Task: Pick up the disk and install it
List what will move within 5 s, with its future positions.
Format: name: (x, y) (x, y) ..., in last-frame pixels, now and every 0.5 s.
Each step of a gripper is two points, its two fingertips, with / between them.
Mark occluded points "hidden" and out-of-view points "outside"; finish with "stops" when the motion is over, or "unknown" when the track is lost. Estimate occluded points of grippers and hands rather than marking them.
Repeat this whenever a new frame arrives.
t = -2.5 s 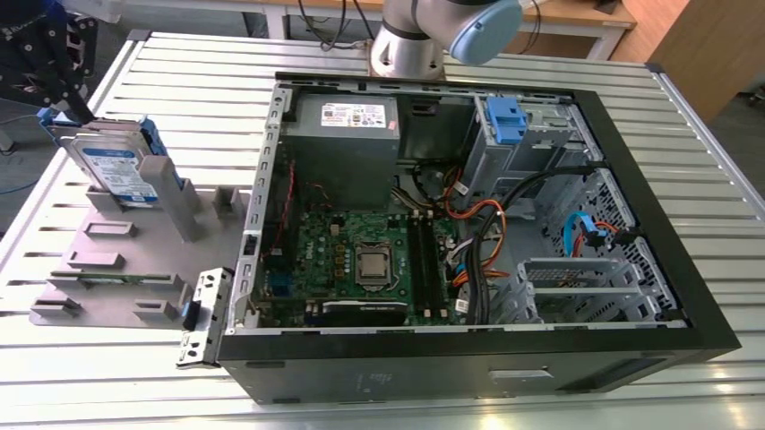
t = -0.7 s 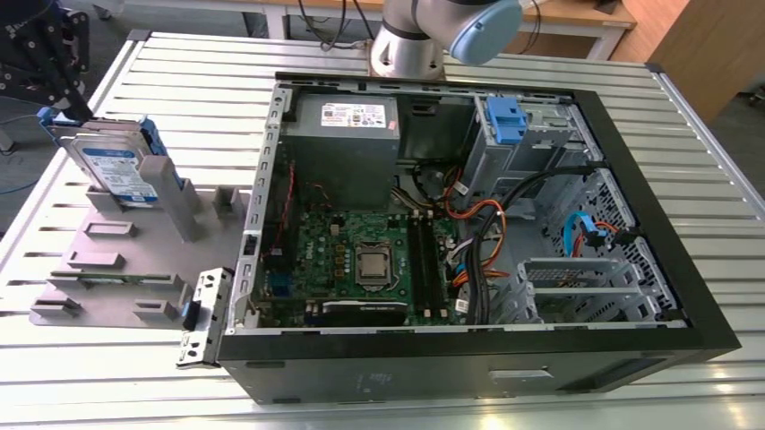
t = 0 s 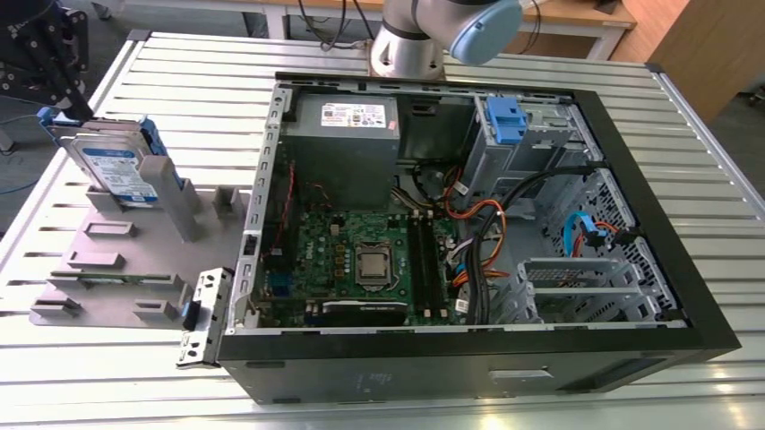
black robot gripper: (84, 121)/(91, 116) (85, 121)/(92, 116) (87, 121)/(94, 116) (92, 121)/(99, 117) (94, 122)/(101, 117) (96, 123)/(103, 117) (95, 125)/(104, 115) (93, 128)/(106, 112) (87, 135)/(109, 105) stops

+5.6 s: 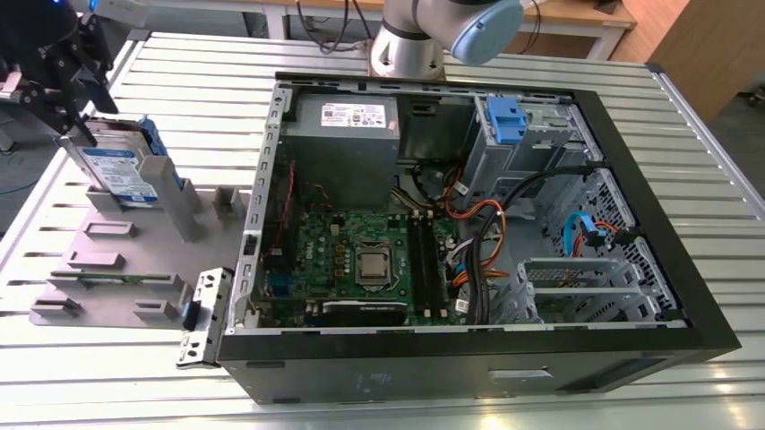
black robot gripper: (92, 146)/(115, 112) (94, 147)/(115, 114) (96, 148)/(115, 116) (97, 149)/(116, 118) (99, 150)/(116, 119) (101, 150)/(116, 121) (102, 150)/(116, 122) (103, 149)/(116, 124) (103, 148)/(113, 128) stops

